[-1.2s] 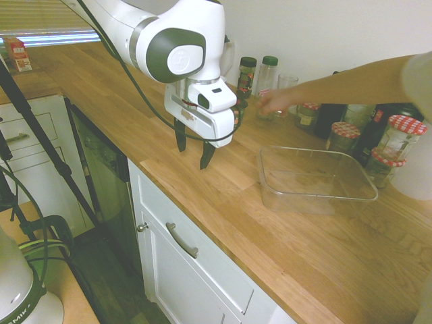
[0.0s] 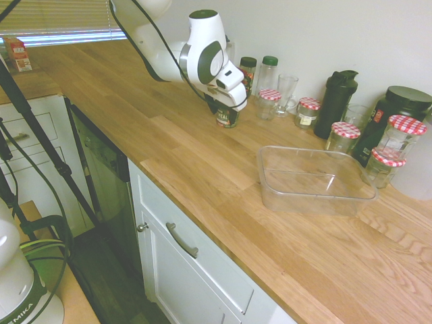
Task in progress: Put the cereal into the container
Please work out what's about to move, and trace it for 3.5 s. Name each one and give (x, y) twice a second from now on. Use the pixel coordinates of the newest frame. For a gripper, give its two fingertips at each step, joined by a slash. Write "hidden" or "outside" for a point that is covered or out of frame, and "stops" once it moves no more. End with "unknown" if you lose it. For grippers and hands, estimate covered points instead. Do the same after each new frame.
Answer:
dark green cereal cup: (228, 113) (230, 113) (231, 113) (243, 98) (289, 101) (320, 130) (325, 168) (325, 180)
gripper: (232, 122)/(215, 112) (238, 123)/(222, 113) (238, 123)/(222, 112) (245, 112)/(232, 103) (304, 84)/(285, 78) (326, 148)/(307, 135) (333, 185)/(316, 170) (328, 192)/(314, 175)

